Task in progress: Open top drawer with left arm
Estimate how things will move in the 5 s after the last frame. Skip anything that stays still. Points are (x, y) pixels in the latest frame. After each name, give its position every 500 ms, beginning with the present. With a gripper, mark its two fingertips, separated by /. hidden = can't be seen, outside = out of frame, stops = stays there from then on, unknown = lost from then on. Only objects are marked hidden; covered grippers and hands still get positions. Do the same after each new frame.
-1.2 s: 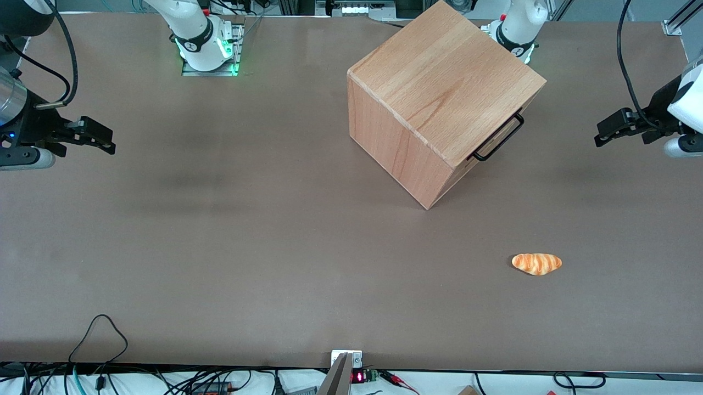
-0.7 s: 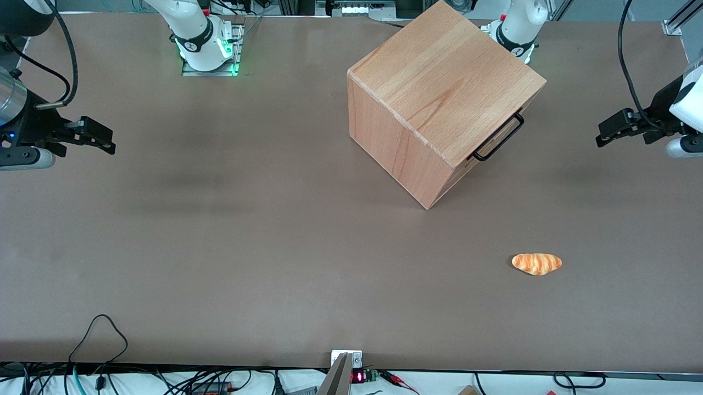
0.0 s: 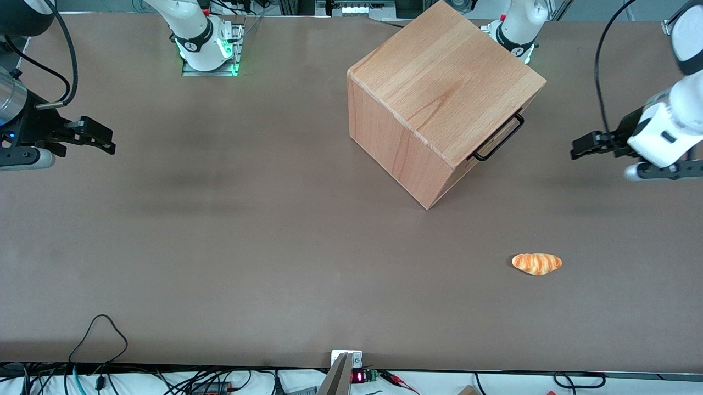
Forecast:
wooden top drawer with black handle: (449, 108) (449, 108) (449, 108) (449, 108) (449, 108) (449, 108) (450, 108) (465, 120) (503, 152) (525, 169) (528, 172)
gripper: (573, 154)/(612, 153) (531, 155)/(564, 160) (509, 145)/(540, 157) (506, 137)/(534, 155) (506, 136)/(532, 157) (503, 137)/(528, 159) (501, 141)/(525, 163) (512, 154)/(538, 174) (558, 190)/(590, 206) (583, 205)/(618, 220) (586, 206)/(622, 219)

